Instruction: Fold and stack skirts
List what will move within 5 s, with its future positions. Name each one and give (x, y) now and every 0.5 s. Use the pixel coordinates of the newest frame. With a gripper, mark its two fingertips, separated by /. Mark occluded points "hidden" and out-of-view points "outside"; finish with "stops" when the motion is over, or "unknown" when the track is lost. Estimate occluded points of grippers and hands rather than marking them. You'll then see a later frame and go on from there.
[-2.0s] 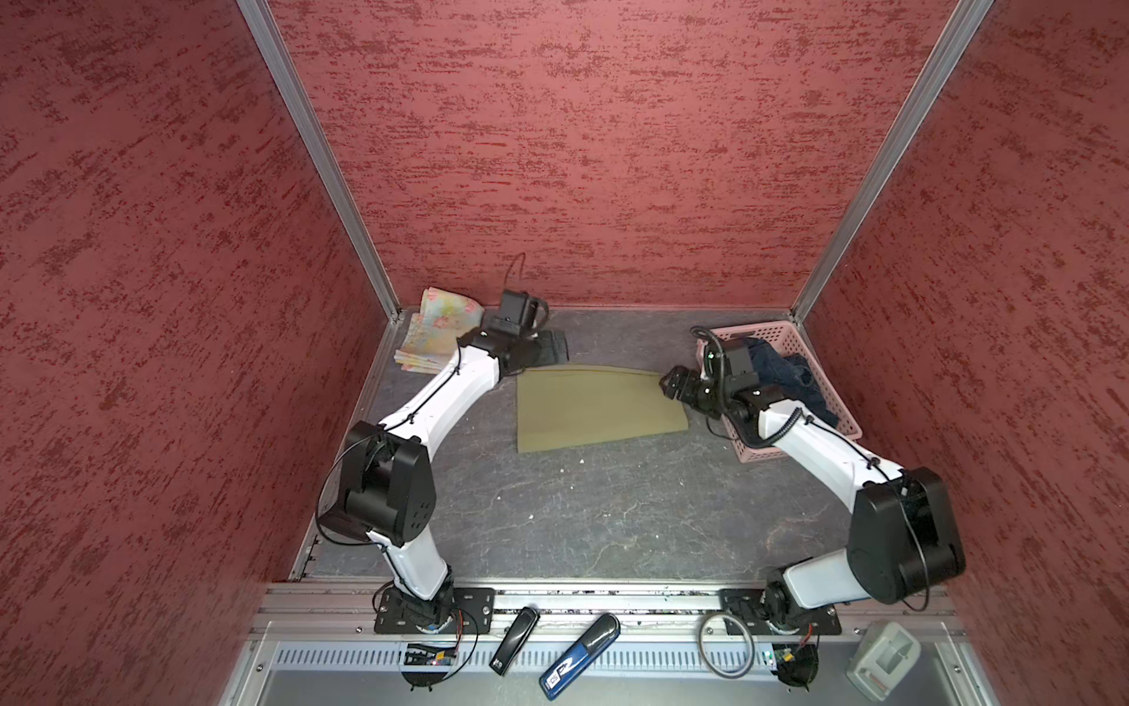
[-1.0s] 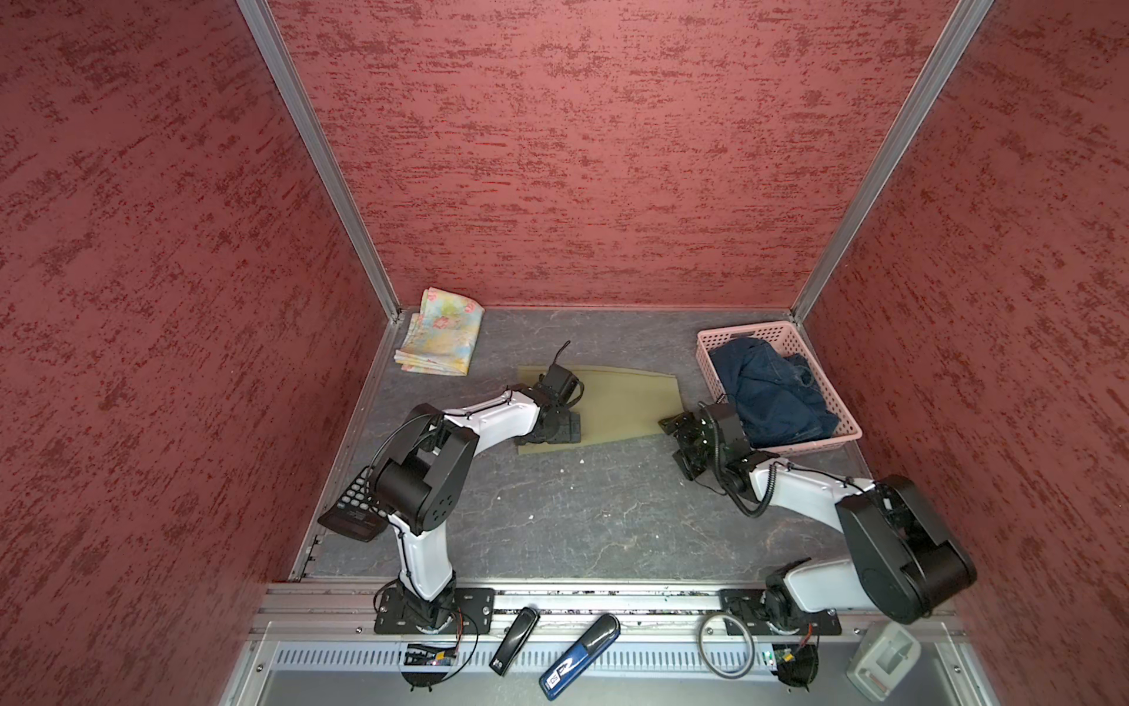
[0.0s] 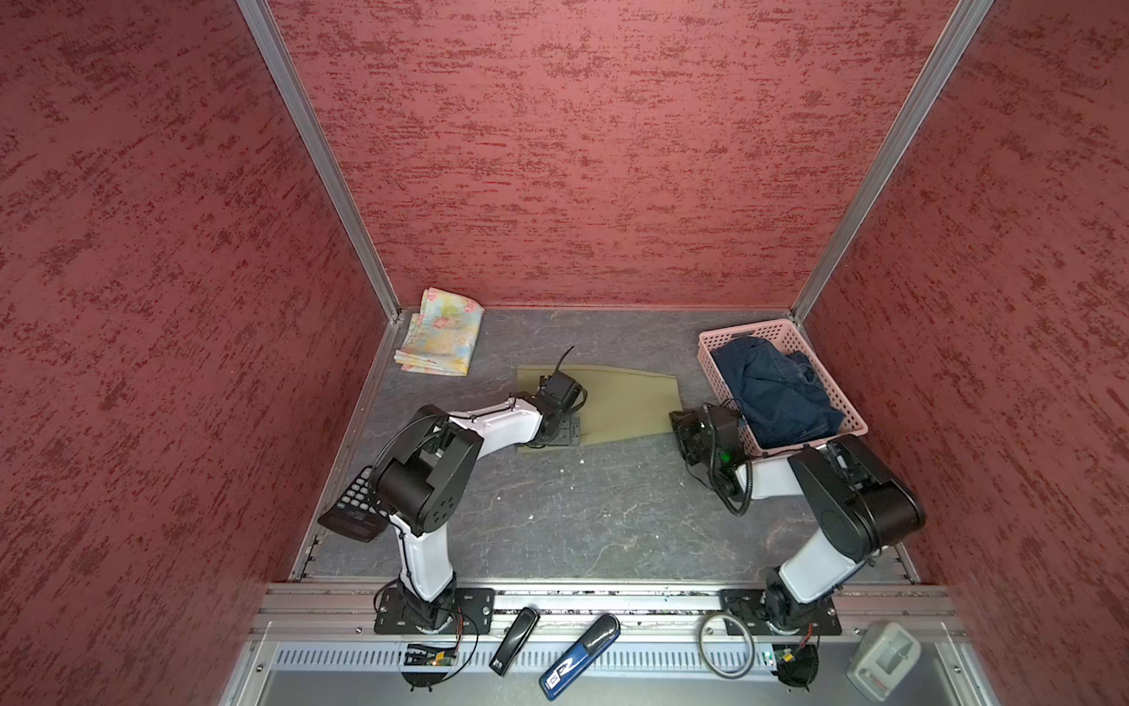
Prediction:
olive green skirt: (595, 406) (592, 402) (584, 399) (582, 401) (584, 408) (586, 415) (593, 422) (602, 427) stops
robot's left gripper: (529, 435)/(569, 435) (528, 434)/(568, 433) (525, 432)/(565, 430) (525, 432)/(565, 429) (525, 432)/(564, 428) (523, 431)/(562, 427) (523, 431)/(562, 427) (527, 435)/(567, 429) (589, 438)/(623, 423) (610, 465)/(639, 445) (611, 468)/(637, 447)
robot's right gripper: (673, 414)/(678, 431) (676, 415)/(677, 417) (665, 387)/(667, 389) (612, 356)/(615, 356) (595, 387)/(598, 387) (621, 399)/(624, 399) (670, 459)/(673, 461) (677, 456)/(680, 459) (679, 462)/(681, 465) (682, 471)/(684, 474) (672, 442)/(674, 444)

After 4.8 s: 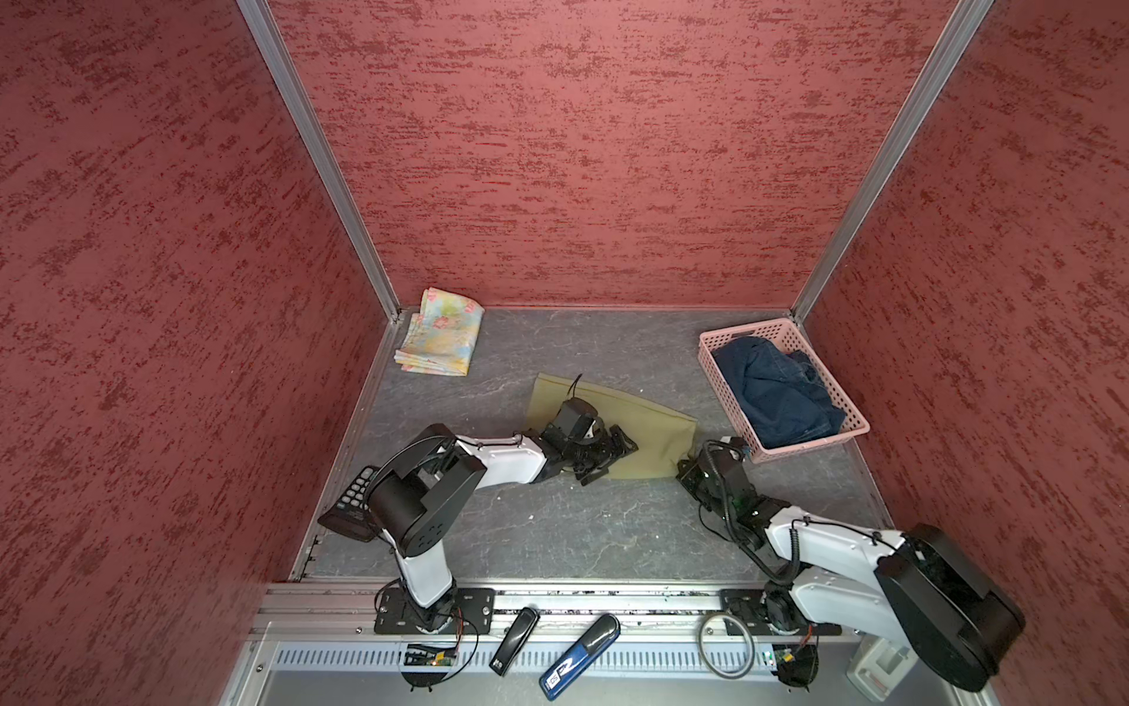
olive green skirt: (609, 429) (594, 421) (583, 415) (579, 417) (575, 418) (571, 417) (563, 418) stops
robot's left gripper: (609, 470)/(637, 450) (614, 465)/(638, 443) (590, 454)/(611, 432) (532, 426)/(552, 403) (503, 445)/(522, 424) (508, 441)/(521, 427) stops
robot's right gripper: (680, 464)/(682, 467) (646, 411)/(648, 412) (631, 409)/(633, 410) (634, 410)/(637, 410) (630, 409)/(633, 410) (621, 402)/(624, 403) (580, 400)/(583, 399) (540, 430)/(543, 429) (539, 425)/(542, 424) (533, 407)/(536, 406) (519, 419)/(543, 411)

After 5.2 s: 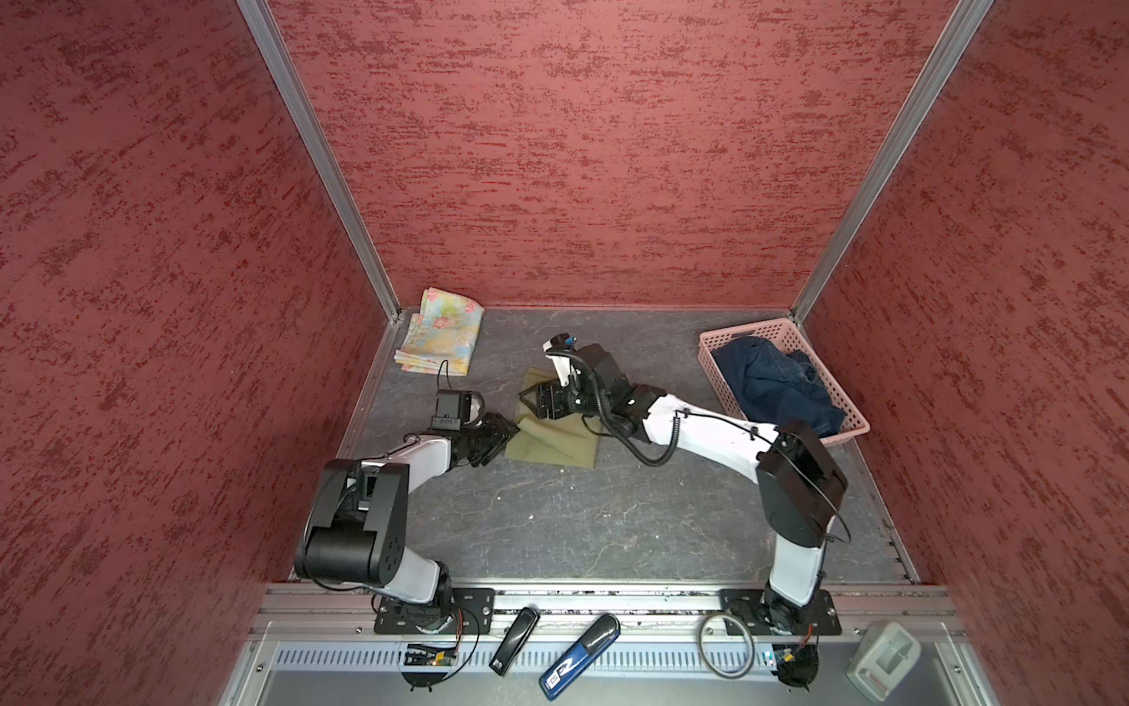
olive green skirt: (556, 420) (554, 420) (554, 420) (554, 422) (556, 423) (559, 423) (562, 422) (560, 419) (553, 405) (539, 378) (530, 359)
robot's left gripper: (504, 445)/(519, 430) (486, 438)/(504, 415) (496, 445)/(512, 421) (508, 431)/(529, 413) (513, 422)/(536, 409) (521, 417)/(538, 409) (532, 415)/(534, 414) (528, 410)/(530, 409) (524, 385)/(526, 384) (518, 350)/(519, 349) (511, 326)/(512, 325)
robot's right gripper: (523, 395)/(547, 388) (550, 411)/(570, 407) (546, 451)/(553, 447) (554, 412)/(570, 407) (601, 427)/(619, 431) (585, 430)/(598, 438) (583, 429)/(594, 436) (591, 420)/(605, 428) (603, 412)/(620, 419) (608, 412)/(626, 419) (610, 404)/(628, 411)

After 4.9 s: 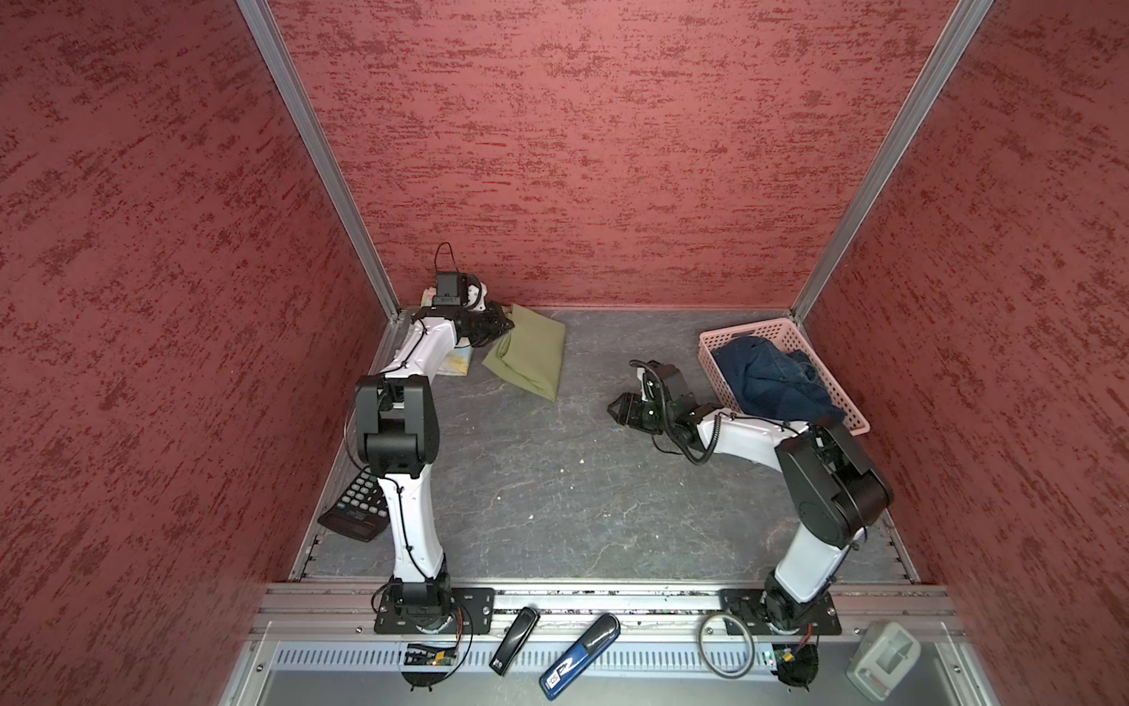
olive green skirt: (527, 353) (538, 374) (536, 375) (535, 376) (534, 376) (534, 376) (534, 376) (535, 375) (539, 363) (539, 303) (499, 318)
robot's left gripper: (511, 326)/(513, 325) (511, 357)/(512, 356) (485, 362)/(515, 343) (547, 357)/(585, 359) (545, 359)/(575, 364) (562, 358)/(592, 368) (556, 357)/(578, 368) (567, 368)/(570, 370) (570, 350)/(572, 351) (506, 282)/(507, 281) (482, 294)/(483, 293)
robot's right gripper: (610, 408)/(628, 414) (601, 393)/(619, 399) (594, 386)/(610, 395) (644, 385)/(661, 396) (664, 393)/(682, 404) (664, 393)/(681, 404) (663, 392)/(681, 403) (663, 391)/(680, 402) (665, 391)/(682, 402) (658, 370)/(676, 381) (648, 365)/(668, 375)

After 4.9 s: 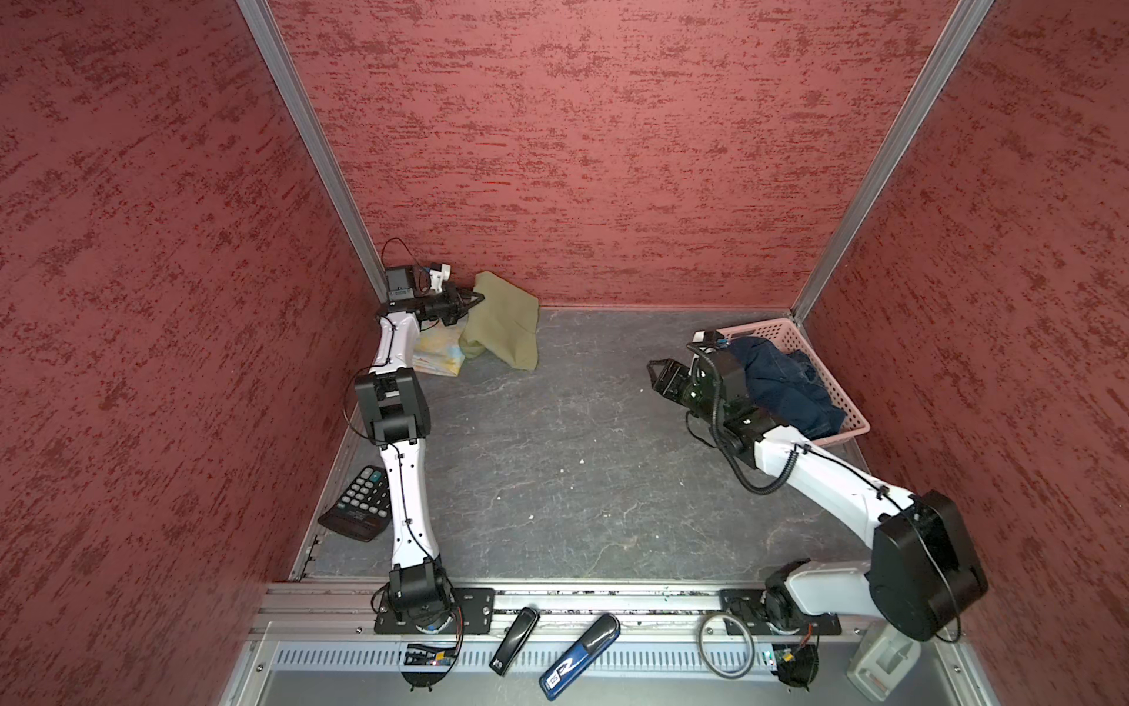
olive green skirt: (501, 321) (489, 298) (436, 306) (412, 283) (392, 269) (385, 284) (391, 296) (411, 320) (420, 324) stops
robot's left gripper: (484, 297)/(484, 297) (475, 274)/(476, 273) (418, 289)/(419, 287) (425, 286)/(426, 285) (377, 235)/(378, 234) (361, 248)/(363, 248) (335, 260)/(337, 260) (444, 314)/(446, 315) (431, 296)/(457, 314) (398, 253)/(437, 243) (544, 337)/(578, 337)
robot's right gripper: (649, 364)/(669, 374) (646, 369)/(667, 379) (640, 366)/(661, 376) (637, 368)/(658, 377) (634, 363)/(656, 371) (629, 359)/(652, 366) (630, 367)/(654, 373) (637, 374)/(661, 380) (642, 376)/(666, 383) (659, 363)/(692, 372) (739, 350)/(768, 369)

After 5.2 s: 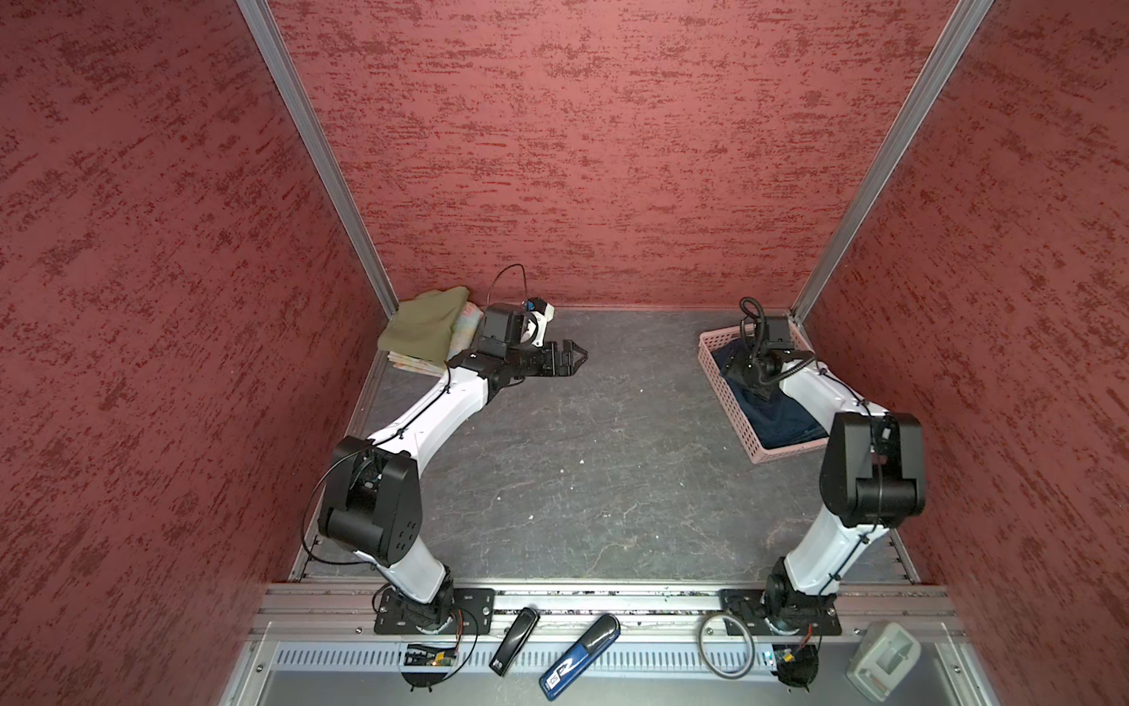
blue denim skirt: (776, 394) (783, 381) (706, 291) (568, 383) (564, 431) (564, 431) (564, 431) (564, 431) (565, 431) (567, 431) (570, 421)
robot's left gripper: (553, 356)/(587, 355) (556, 354)/(590, 353) (504, 346)/(539, 335) (482, 359)/(517, 343) (500, 376)/(537, 363) (498, 399)/(539, 391) (481, 416)/(521, 407) (498, 378)/(530, 362) (526, 364)/(539, 357) (530, 368)/(544, 359) (542, 355)/(543, 354)
robot's right gripper: (727, 370)/(754, 384) (760, 319)/(761, 319) (725, 184)/(725, 184) (647, 293)/(661, 292) (661, 349)/(699, 358) (676, 359)/(709, 372) (645, 359)/(677, 367) (622, 359)/(650, 365) (619, 356)/(640, 361) (618, 361)/(639, 366) (626, 367)/(635, 369)

